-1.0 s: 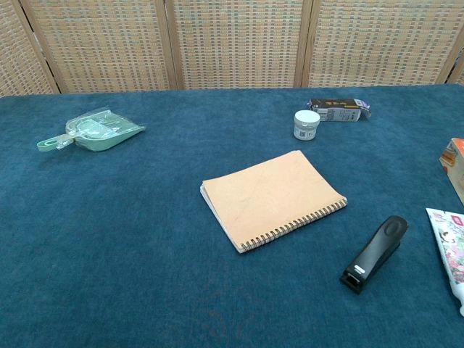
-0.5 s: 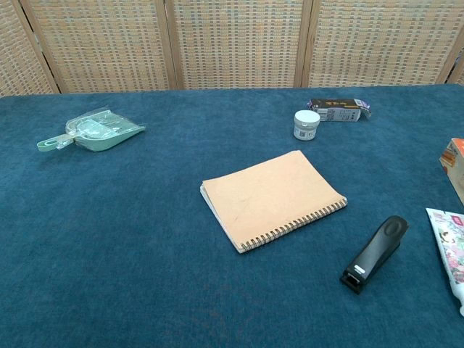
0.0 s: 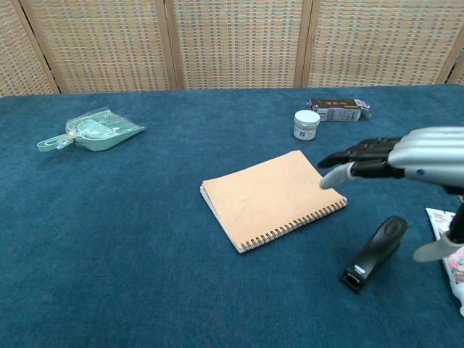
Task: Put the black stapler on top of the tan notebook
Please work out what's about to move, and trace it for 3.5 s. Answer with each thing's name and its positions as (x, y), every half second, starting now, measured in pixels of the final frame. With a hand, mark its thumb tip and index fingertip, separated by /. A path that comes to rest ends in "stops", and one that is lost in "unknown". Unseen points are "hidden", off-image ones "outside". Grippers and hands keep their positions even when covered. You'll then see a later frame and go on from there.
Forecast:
black stapler: (375, 254) (375, 254) (376, 246) (360, 202) (302, 179) (274, 184) stops
silver five-fingered robot hand: (417, 256)/(323, 184) (405, 294)/(307, 241) (389, 280)/(354, 261) (354, 232)/(335, 216) (299, 202)/(280, 189) (290, 191)/(249, 165) (364, 159)/(301, 104) (449, 135)/(390, 63)

